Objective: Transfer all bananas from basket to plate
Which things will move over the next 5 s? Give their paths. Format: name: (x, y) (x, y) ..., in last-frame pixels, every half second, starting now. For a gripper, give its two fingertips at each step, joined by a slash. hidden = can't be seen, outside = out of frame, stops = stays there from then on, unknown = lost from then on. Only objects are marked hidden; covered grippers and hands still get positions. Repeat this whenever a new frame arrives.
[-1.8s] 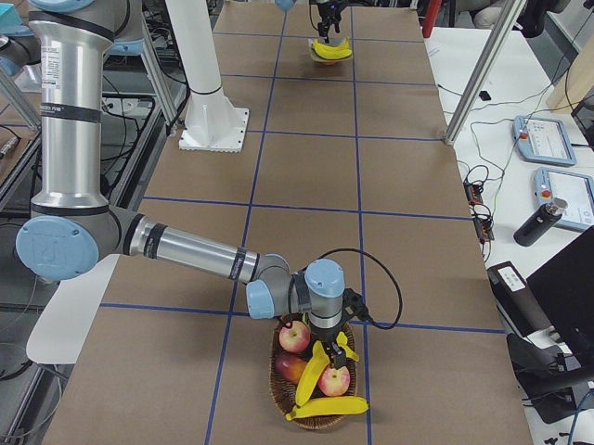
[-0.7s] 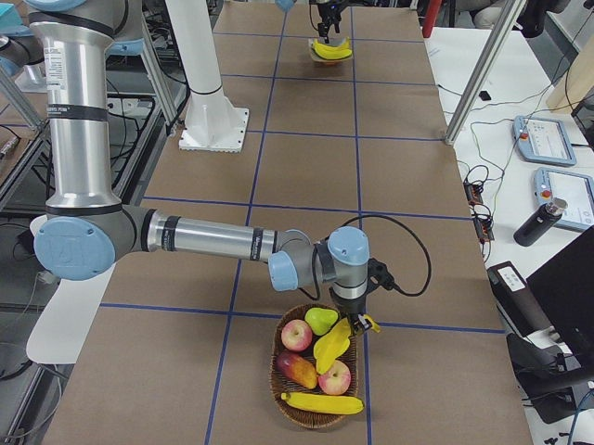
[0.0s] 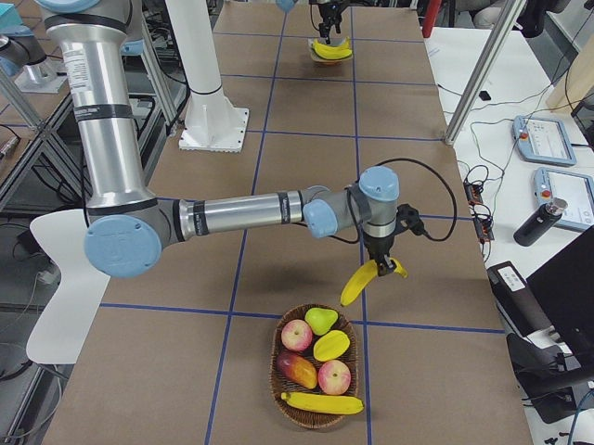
curved yellow banana: (367, 274) (362, 209) (358, 144) (352, 103) (346, 84) (340, 66) (335, 64) (330, 61) (328, 61) hidden hidden
robot's left gripper: (338, 33)/(328, 43) (342, 35)/(334, 45) (347, 43)/(341, 49) (339, 51)/(333, 50) (327, 59)/(320, 54) (323, 61)/(316, 56) (323, 61)/(316, 56) (322, 63)/(316, 59) (315, 67)/(311, 64) stops
robot's right gripper: (375, 256)/(382, 268) (378, 181)/(381, 191) (367, 124)/(365, 135) (362, 96)/(357, 106) (357, 73)/(350, 82) (349, 63)/(342, 72) (341, 62)/(334, 70) (338, 57)/(332, 66) (339, 51)/(330, 65) (344, 53)/(333, 74) (353, 100)/(345, 120)

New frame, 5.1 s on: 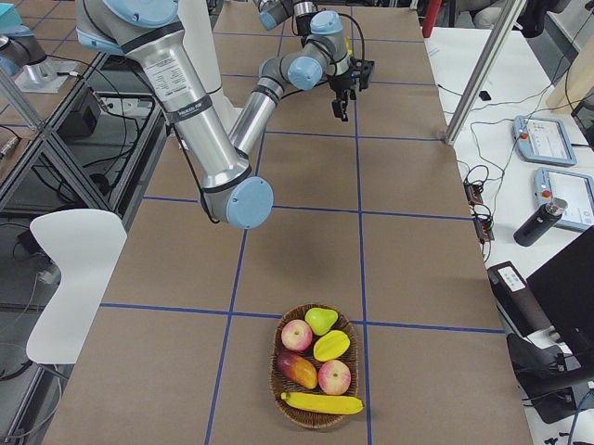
robot's left gripper: (313, 66)/(311, 66) (317, 55)/(315, 56) (318, 42)/(316, 45) (323, 36)/(321, 40) (326, 39)/(325, 43) (327, 38)/(325, 44) (328, 35)/(323, 44) (328, 29)/(322, 35) (331, 26)/(326, 31) stops
robot's right gripper: (353, 105)/(346, 125) (359, 147)/(358, 167) (363, 178)/(368, 199) (363, 191)/(371, 213) (363, 191)/(371, 214) (364, 192)/(371, 214) (364, 192)/(371, 214) (360, 202)/(369, 226) (341, 237)/(352, 264) (337, 291)/(347, 325) (358, 331)/(363, 369)

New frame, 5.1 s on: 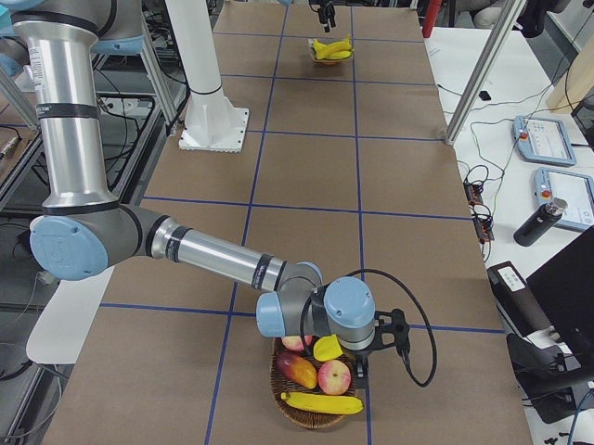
straight yellow banana: (323, 403) (323, 403) (323, 403) (323, 403) (323, 403) (322, 403) (321, 403) (318, 402) (319, 402) (330, 403) (362, 371)
robot's right gripper: (358, 335)/(363, 373) (354, 373)/(357, 413) (359, 386)/(359, 426) (357, 382)/(355, 419) (358, 379)/(356, 410) (358, 388)/(357, 418) (357, 391)/(356, 417) (355, 393)/(355, 410) (353, 392)/(352, 406) (369, 395)/(368, 411) (404, 368)/(402, 383)

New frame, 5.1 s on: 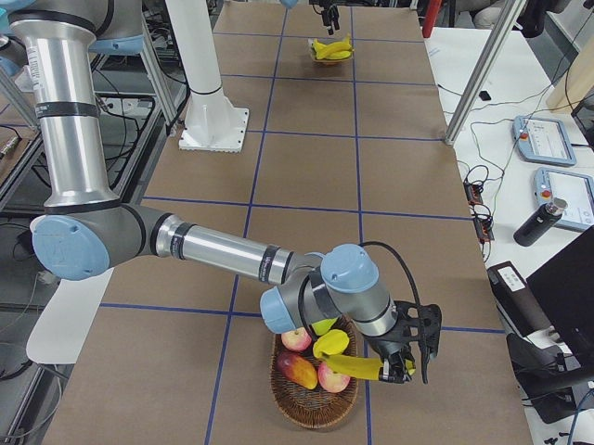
straight yellow banana: (366, 368) (383, 303) (401, 238) (385, 184) (361, 131) (339, 83) (334, 77) (329, 71) (326, 68) stops
robot's left gripper: (337, 29)/(331, 34) (337, 29)/(331, 34) (342, 31)/(337, 34) (344, 41)/(342, 39) (338, 50)/(338, 44) (333, 59)/(333, 51) (332, 64)/(331, 56) (327, 67)/(326, 59) (324, 68)/(322, 61) (319, 72)/(317, 68) (318, 73)/(316, 69)
robot's right gripper: (408, 364)/(406, 380) (439, 304)/(433, 317) (439, 235)/(432, 245) (415, 165)/(408, 174) (380, 113)/(374, 122) (362, 83)/(357, 92) (353, 75)/(349, 83) (349, 68)/(345, 77) (346, 62)/(342, 71) (343, 60)/(340, 69) (346, 54)/(340, 72)

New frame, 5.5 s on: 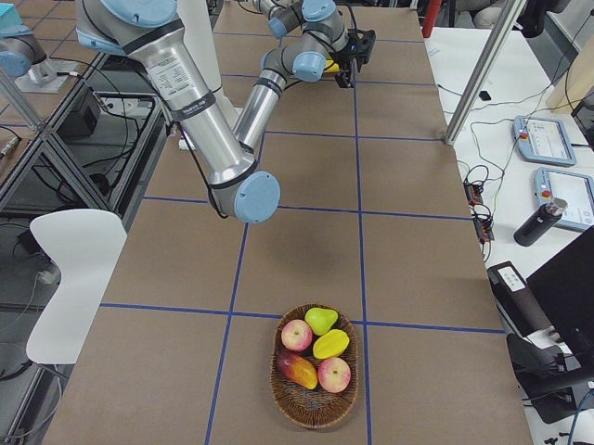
straight yellow banana: (325, 67) (323, 59) (332, 45) (339, 38) (344, 34) (349, 31) (343, 34) (337, 37) (332, 40) stops
robot's left gripper: (319, 73)/(317, 70) (327, 64)/(326, 62) (336, 47)/(333, 48) (342, 37)/(337, 40) (350, 30)/(344, 35) (352, 29)/(346, 34) (350, 30)/(344, 35) (346, 33)/(340, 38) (344, 34)/(337, 40) stops
robot's right gripper: (358, 59)/(350, 83) (375, 110)/(370, 133) (381, 161)/(382, 184) (380, 179)/(382, 203) stops

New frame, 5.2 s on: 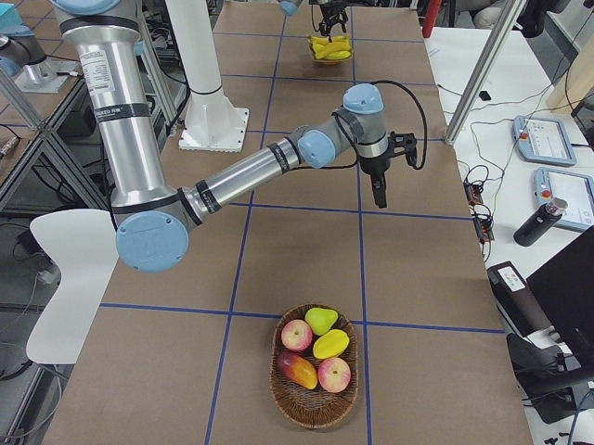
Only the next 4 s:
robot's left gripper: (342, 33)/(330, 41) (338, 18)/(331, 24) outside outside outside outside stops
robot's right gripper: (381, 182)/(383, 206) (381, 184)/(383, 208) (369, 210)/(374, 236) (332, 260)/(338, 292) (313, 282)/(314, 316) (313, 282)/(313, 316) (321, 288)/(321, 322) (335, 293)/(335, 328) (336, 291)/(336, 325)

